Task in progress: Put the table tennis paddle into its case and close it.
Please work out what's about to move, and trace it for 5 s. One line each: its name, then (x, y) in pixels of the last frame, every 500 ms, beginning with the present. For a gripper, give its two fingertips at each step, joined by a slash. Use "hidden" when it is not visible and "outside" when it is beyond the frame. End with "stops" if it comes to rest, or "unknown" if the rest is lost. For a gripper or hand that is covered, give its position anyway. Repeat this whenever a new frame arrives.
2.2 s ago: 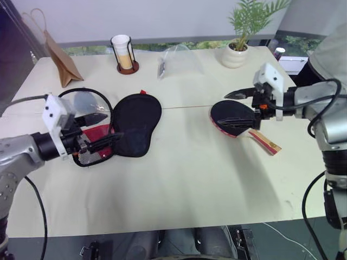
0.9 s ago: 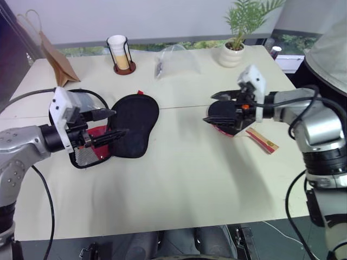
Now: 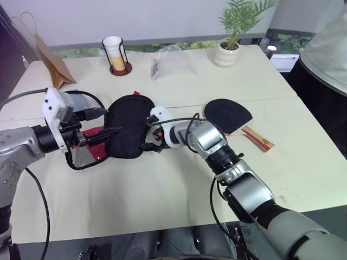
table tennis paddle: (234, 121) (227, 120) (226, 121) (230, 121) (232, 122) (232, 122) (231, 122) (230, 116) (211, 105) (177, 118) (176, 124)
black and red paddle case: (103, 128) (95, 130) (107, 135) (141, 144) (153, 145) stops
blue plush zipper keychain: (78, 106) (72, 109) (81, 113) (110, 117) (118, 120) stops
left gripper: (108, 111)/(124, 128) (107, 113)/(122, 132) (107, 115)/(121, 133) (110, 114)/(124, 132) (113, 115)/(127, 133) (116, 116)/(129, 134) (119, 116)/(131, 135) (122, 116)/(134, 136) stops
right gripper: (146, 124)/(138, 146) (129, 131)/(125, 143) (142, 137)/(140, 141) (188, 141)/(187, 145) (200, 139)/(198, 143) (227, 127)/(219, 137) (253, 119)/(239, 134) (251, 126)/(240, 137) (226, 120)/(223, 124) (194, 134)/(191, 138) (193, 141)/(190, 145)

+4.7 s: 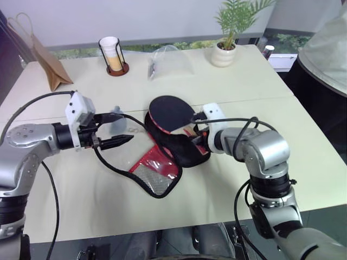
table tennis paddle: (177, 121) (176, 127) (177, 127) (176, 128) (178, 128) (178, 128) (178, 128) (177, 128) (178, 131) (179, 140) (180, 149)
black and red paddle case: (153, 146) (153, 146) (154, 146) (154, 146) (157, 145) (174, 132) (178, 133) (178, 134) (178, 138) (179, 147) (181, 156)
blue plush zipper keychain: (118, 121) (118, 121) (119, 121) (118, 121) (120, 120) (122, 119) (121, 119) (121, 119) (122, 120) (125, 122) (128, 124)
left gripper: (124, 116)/(134, 136) (123, 118)/(134, 137) (99, 124)/(110, 143) (83, 136)/(94, 155) (116, 139)/(127, 157) (161, 120)/(169, 136) (166, 109)/(177, 127) (149, 111)/(160, 131) (141, 112)/(151, 133) (142, 113)/(153, 135) (144, 114)/(154, 136)
right gripper: (194, 137)/(191, 141) (192, 143)/(189, 147) (195, 119)/(185, 133) (199, 105)/(187, 124) (206, 100)/(195, 120) (229, 94)/(214, 113) (219, 119)/(207, 131) (202, 133)/(197, 141) (194, 142)/(192, 148) (194, 155)/(192, 160) (195, 168)/(193, 172)

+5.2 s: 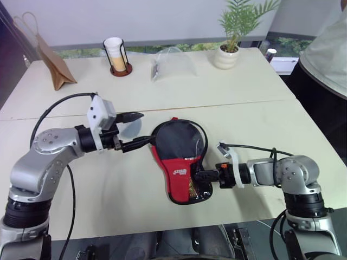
blue plush zipper keychain: (129, 125) (129, 125) (129, 125) (128, 125) (128, 124) (137, 115) (159, 105) (185, 110) (211, 114) (209, 120) (209, 120)
left gripper: (144, 115)/(155, 137) (136, 114)/(147, 135) (123, 112)/(135, 132) (120, 113)/(131, 131) (124, 118)/(133, 129) (136, 115)/(139, 119) (158, 102)/(162, 107) (185, 100)/(192, 108) (211, 97)/(222, 109) (192, 81)/(204, 99) (169, 99)/(175, 119)
right gripper: (195, 173)/(193, 177) (192, 152)/(188, 163) (188, 126)/(181, 144) (171, 130)/(165, 150) (168, 135)/(162, 155) (169, 136)/(162, 156) (168, 139)/(160, 158) (167, 141)/(159, 160) (165, 144)/(158, 162) (171, 139)/(164, 158) (188, 108)/(179, 131)

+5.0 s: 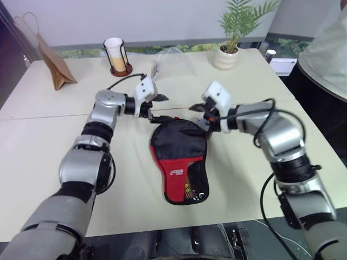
table tennis paddle: (179, 153) (179, 153) (179, 153) (179, 153) (180, 153) (181, 153) (182, 154) (183, 154) (184, 154) (189, 155) (186, 154)
black and red paddle case: (180, 160) (180, 160) (180, 160) (180, 160) (181, 160) (182, 160) (183, 160) (184, 160) (186, 161) (190, 162) (187, 161)
blue plush zipper keychain: (209, 120) (209, 120) (210, 120) (211, 121) (214, 122) (219, 142) (223, 164) (229, 184) (240, 200) (249, 207) (240, 193)
left gripper: (169, 99)/(175, 119) (178, 126)/(183, 148) (179, 132)/(183, 153) (179, 132)/(183, 152) (179, 132)/(183, 152) (179, 132)/(184, 153) (180, 133)/(184, 153) (180, 133)/(185, 154) (181, 133)/(186, 154) (181, 133)/(186, 155) (164, 119)/(171, 141)
right gripper: (188, 108)/(179, 131) (217, 97)/(209, 120) (211, 108)/(208, 129) (209, 113)/(208, 129) (214, 120)/(213, 126) (220, 140)/(218, 148) (226, 162)/(223, 171) (233, 182)/(229, 193) (244, 198)/(241, 208) (255, 206)/(252, 217) (252, 159)/(250, 179)

